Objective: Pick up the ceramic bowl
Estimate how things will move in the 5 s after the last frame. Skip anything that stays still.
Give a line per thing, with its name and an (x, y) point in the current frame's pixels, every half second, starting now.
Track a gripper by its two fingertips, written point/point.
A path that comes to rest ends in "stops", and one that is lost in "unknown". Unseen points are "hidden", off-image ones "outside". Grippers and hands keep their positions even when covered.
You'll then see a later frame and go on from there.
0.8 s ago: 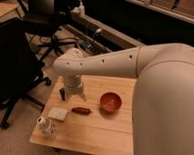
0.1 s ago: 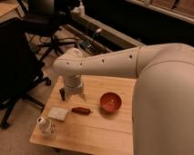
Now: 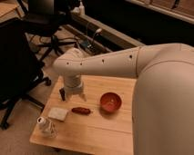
robot's right gripper: (69, 102)/(88, 100) (69, 102)/(88, 100) (69, 102)/(88, 100) (69, 102)/(88, 100) (69, 102)/(88, 100) (69, 102)/(88, 100) (77, 97)/(95, 95) (87, 99)/(104, 97) (93, 102)/(110, 102) (96, 102)/(112, 103) (98, 101)/(103, 101)

